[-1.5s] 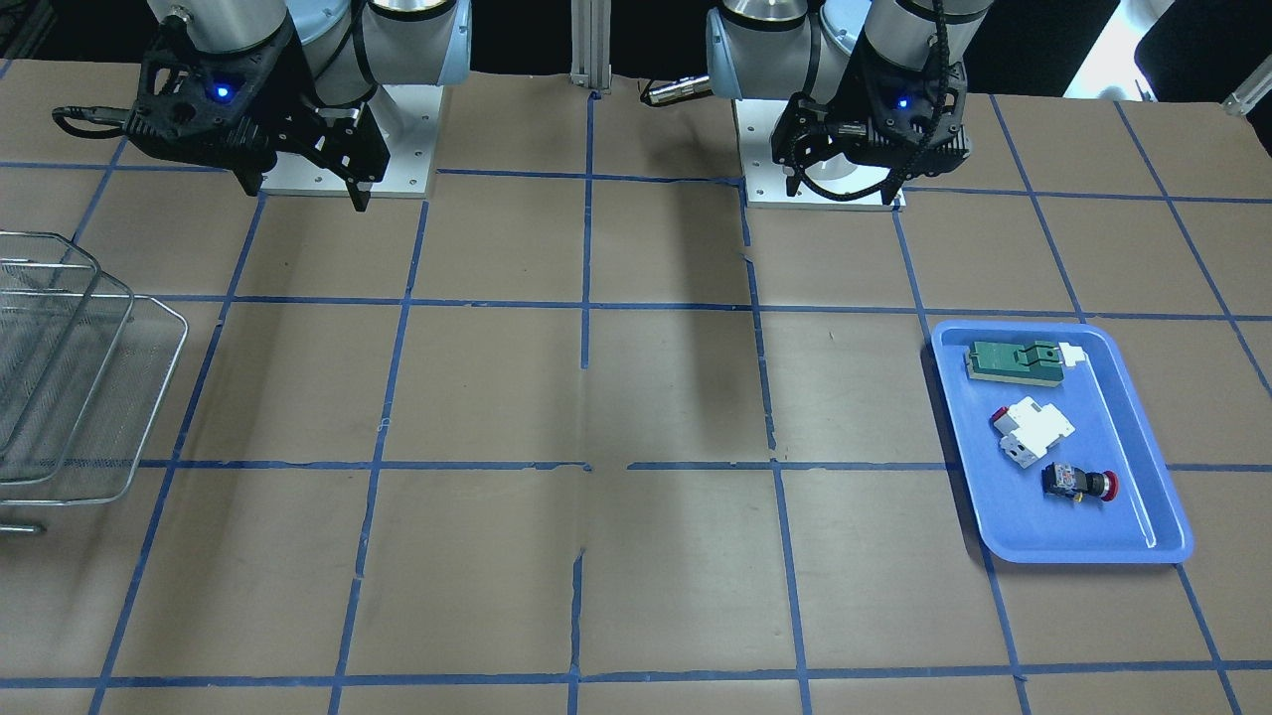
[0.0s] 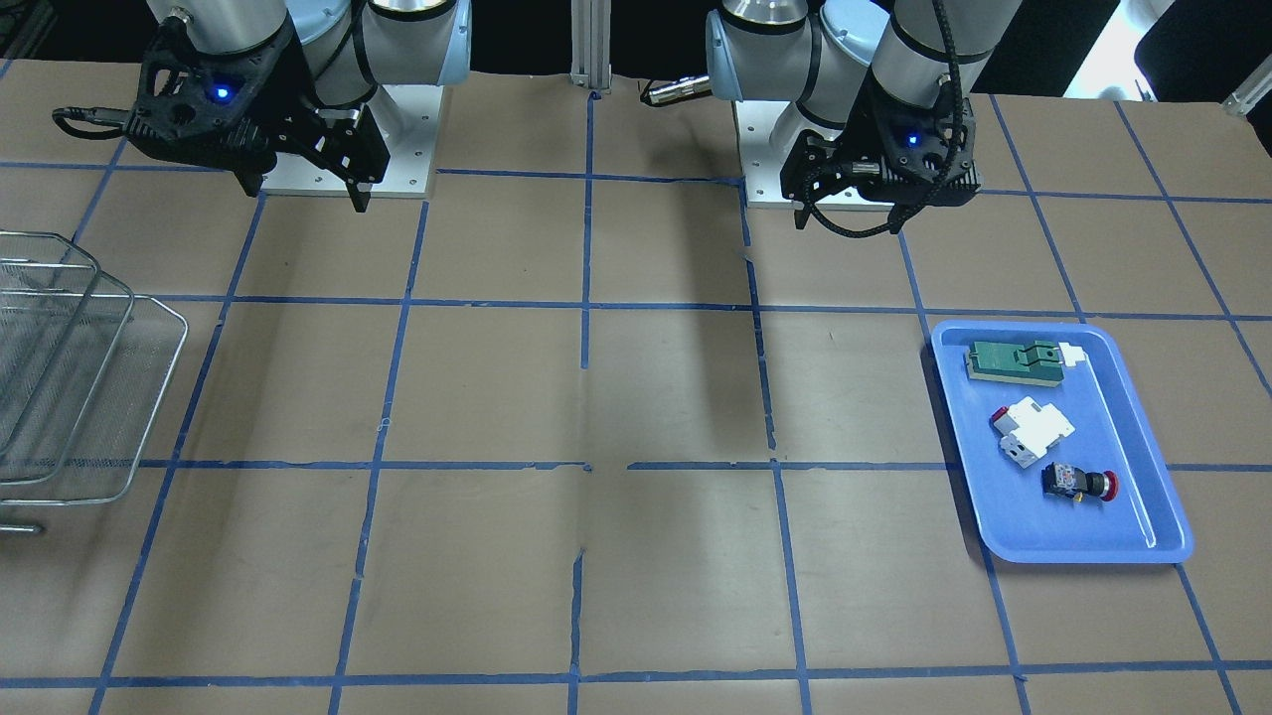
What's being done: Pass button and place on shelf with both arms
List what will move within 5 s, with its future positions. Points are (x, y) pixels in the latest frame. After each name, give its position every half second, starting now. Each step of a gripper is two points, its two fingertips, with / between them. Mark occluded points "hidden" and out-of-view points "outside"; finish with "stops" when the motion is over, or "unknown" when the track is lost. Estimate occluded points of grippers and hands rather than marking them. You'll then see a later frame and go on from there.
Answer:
red-capped black push button: (1079, 483) (1079, 483) (1079, 483) (1079, 483) (1079, 483) (1079, 483) (1079, 483) (1079, 483) (1079, 483) (1071, 471) (1060, 454)
robot's left gripper: (887, 230)/(803, 226) (971, 249)/(894, 263) (1055, 279)/(1019, 326) (1080, 329)/(1077, 391) (1097, 388)/(1104, 454) (1116, 432)/(1129, 500) (1107, 446)/(1121, 513) (1093, 451)/(1105, 515) (1086, 471)/(1091, 499) (1092, 473)/(1098, 496) (1075, 448)/(1082, 474)

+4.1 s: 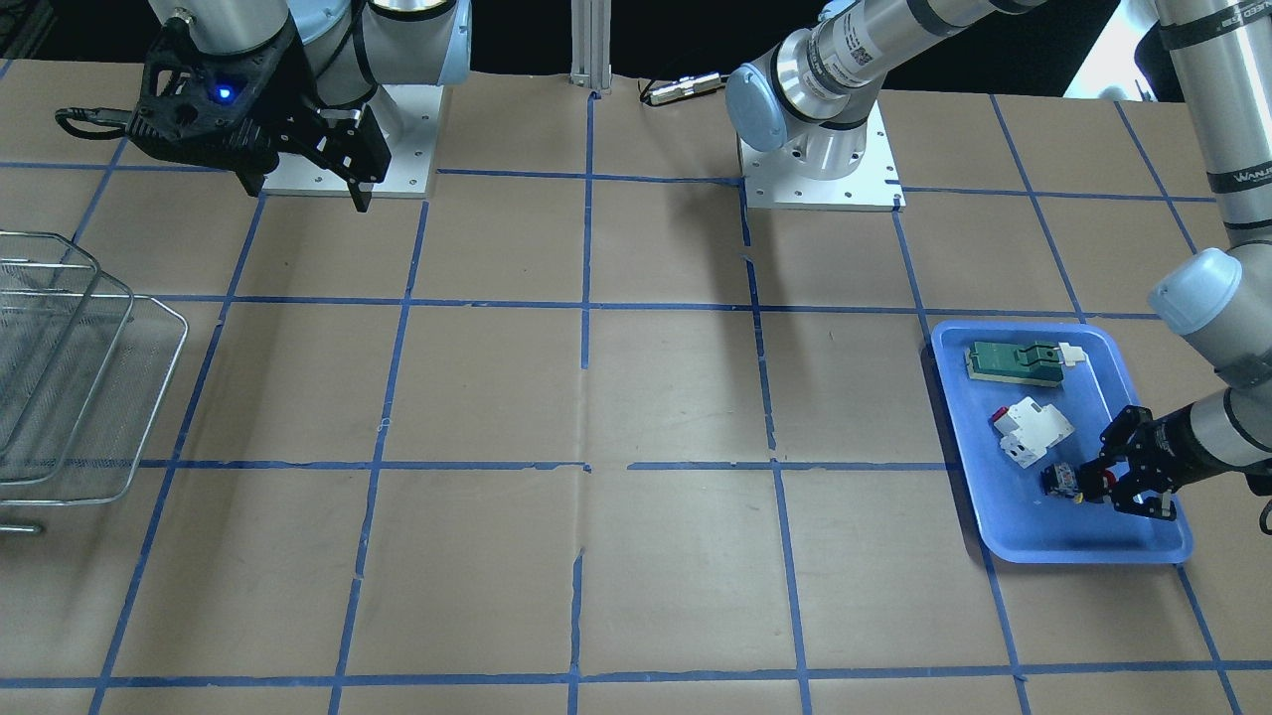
red-capped black push button: (1079, 483) (1068, 466) (1044, 448) (851, 401) (744, 363) (640, 325) (579, 304) (564, 300) (541, 304) stops
robot's left gripper: (1085, 473)/(1090, 499) (1097, 469)/(1103, 493) (1045, 438)/(1052, 465) (865, 394)/(871, 423) (696, 346)/(699, 376) (620, 311)/(621, 341) (591, 300)/(592, 331) (567, 295)/(567, 327) (555, 299)/(555, 330) stops
robot's right gripper: (361, 206)/(263, 191) (362, 206)/(263, 191) (361, 205)/(263, 191) (361, 206)/(263, 191) (362, 206)/(263, 191) (362, 206)/(263, 192) (361, 207)/(263, 192) (359, 209)/(261, 193) (373, 250)/(283, 228) (429, 278)/(352, 257) (389, 307)/(323, 302)

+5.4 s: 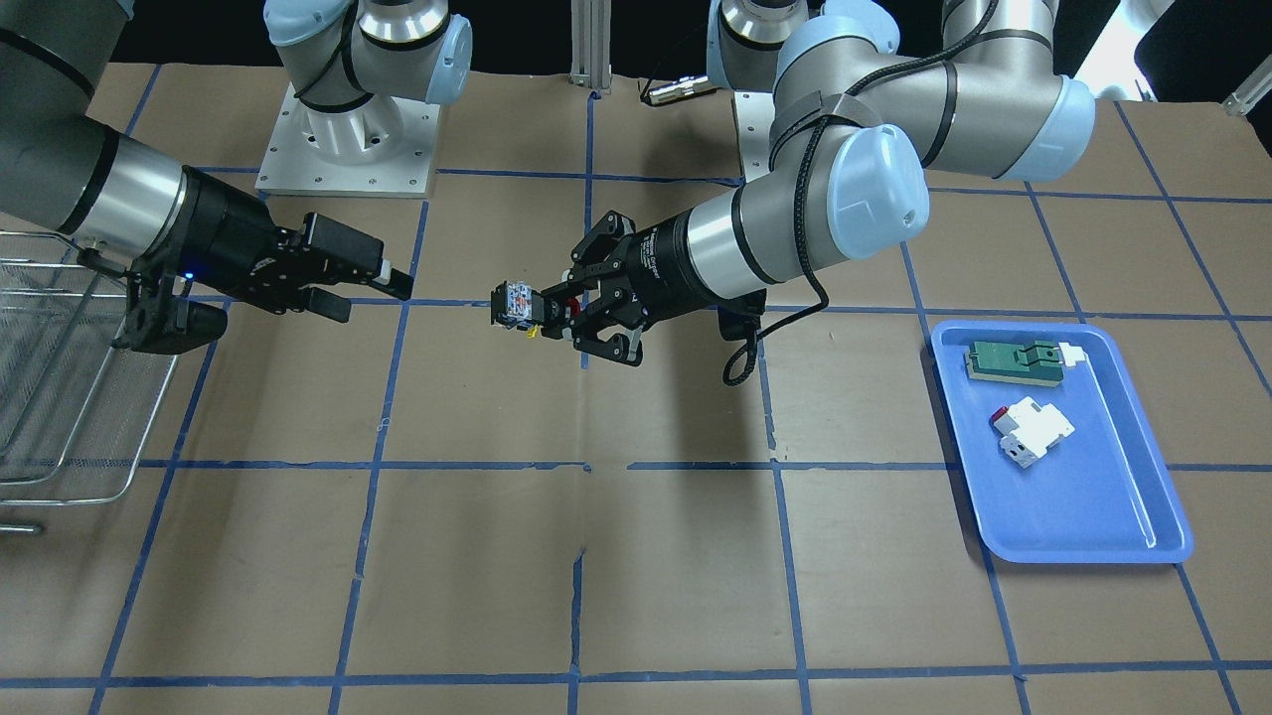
red-capped black push button: (531, 306) (513, 303) (497, 300) (497, 301) (497, 302) (497, 305) (465, 314) (388, 330) (220, 352) (127, 363) hidden
robot's left gripper: (546, 301)/(546, 332) (525, 298)/(526, 329) (500, 287)/(501, 319) (500, 285)/(500, 317) (502, 289)/(502, 320) (503, 289)/(504, 322) (514, 270)/(516, 343) (647, 354)/(658, 416) (850, 380)/(841, 433) (965, 313)/(912, 364) (953, 275)/(873, 300)
robot's right gripper: (411, 292)/(355, 312) (459, 278)/(408, 312) (498, 286)/(443, 306) (507, 278)/(451, 297) (502, 283)/(460, 297) (496, 288)/(474, 295) (493, 290)/(473, 296) (393, 313)/(368, 316) (163, 341)/(130, 340) outside outside

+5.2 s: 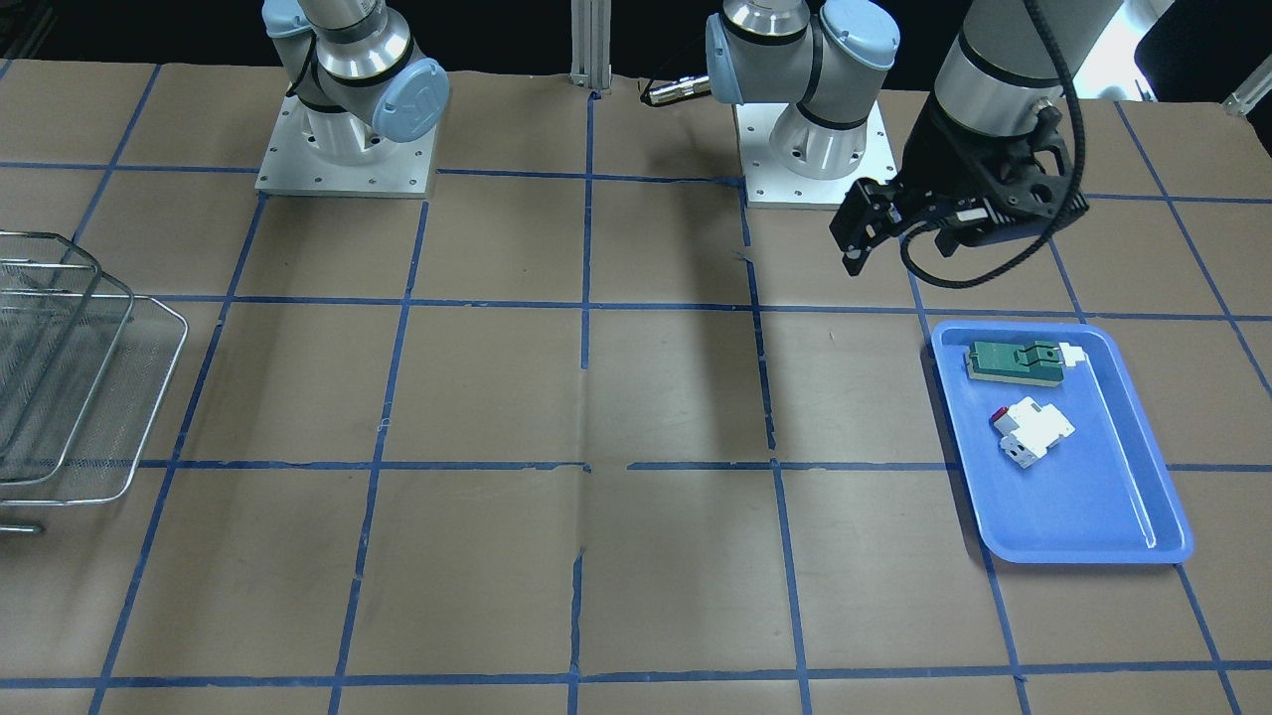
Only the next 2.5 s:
robot's left gripper: (937, 254)/(852, 271) (923, 233)/(834, 233) (920, 227)/(832, 230) stops
robot's right gripper: outside outside outside (67, 220)/outside (243, 184)/(136, 176) (337, 181)/(234, 168)

